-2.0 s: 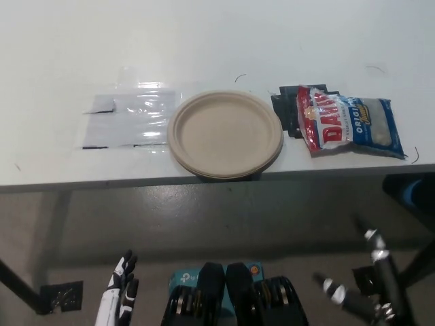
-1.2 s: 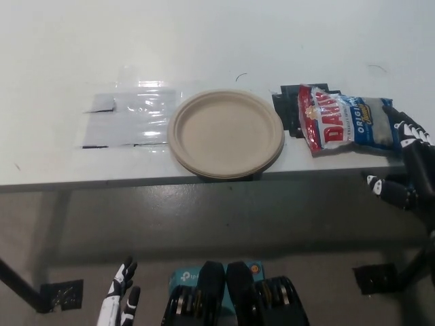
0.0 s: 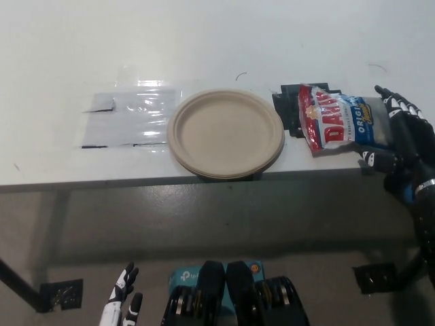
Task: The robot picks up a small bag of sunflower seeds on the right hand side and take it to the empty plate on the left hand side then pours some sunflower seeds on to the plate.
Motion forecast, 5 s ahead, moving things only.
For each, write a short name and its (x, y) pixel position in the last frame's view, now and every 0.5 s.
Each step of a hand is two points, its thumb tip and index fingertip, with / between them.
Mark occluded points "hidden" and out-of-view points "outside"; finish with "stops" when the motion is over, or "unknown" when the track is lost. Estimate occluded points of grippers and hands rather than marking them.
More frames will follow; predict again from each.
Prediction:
red, white and blue sunflower seed bag: (350, 123) (350, 123) (350, 123) (350, 118) (348, 114) (353, 112) (365, 110) (370, 109) (327, 108) (305, 108) (289, 111)
left robot hand: (139, 293)/(132, 263) (139, 293)/(132, 263) (139, 293)/(132, 263) (141, 295)/(134, 263) (142, 295)/(134, 262) (143, 294)/(134, 261) (142, 293)/(134, 260) (142, 290)/(133, 257) (141, 289)/(134, 255) stops
right robot hand: (357, 149)/(376, 88) (355, 152)/(367, 94) (359, 149)/(369, 92) (367, 137)/(371, 88) (361, 132)/(356, 86) (355, 129)/(341, 87) (361, 123)/(345, 90) (364, 121)/(349, 88) (322, 120)/(306, 83) (299, 119)/(283, 80) (283, 122)/(261, 84)

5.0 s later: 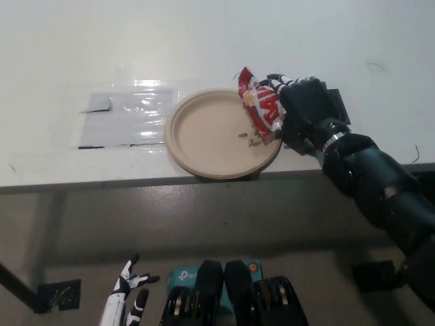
red, white and blue sunflower seed bag: (289, 111) (279, 116) (275, 117) (273, 117) (273, 116) (277, 114) (285, 112) (297, 105) (308, 112) (311, 108) (307, 103)
left robot hand: (145, 289)/(137, 254) (149, 289)/(141, 253) (151, 287)/(143, 250) stops
right robot hand: (283, 122)/(261, 84) (277, 125)/(254, 92) (273, 125)/(250, 97) (270, 125)/(246, 102) (270, 125)/(244, 104) (274, 123)/(251, 95) (282, 120)/(263, 75) (296, 115)/(277, 65) (309, 121)/(291, 84) (311, 120)/(295, 78) (300, 123)/(286, 70)

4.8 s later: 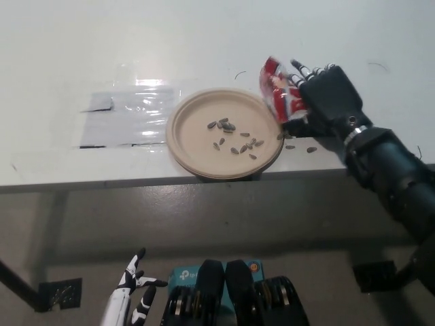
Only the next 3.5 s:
red, white and blue sunflower seed bag: (309, 102) (306, 105) stops
left robot hand: (152, 286)/(144, 249) (152, 286)/(144, 249) (152, 286)/(144, 249) (152, 285)/(143, 248) (152, 277)/(143, 239) (150, 269)/(143, 231) (146, 266)/(144, 230) (141, 264)/(141, 230)
right robot hand: (306, 117)/(292, 62) (292, 131)/(276, 83) (285, 141)/(272, 97) (280, 154)/(267, 92) (286, 182)/(279, 94) (294, 243)/(300, 152) (294, 315)/(315, 247) (296, 306)/(315, 237)

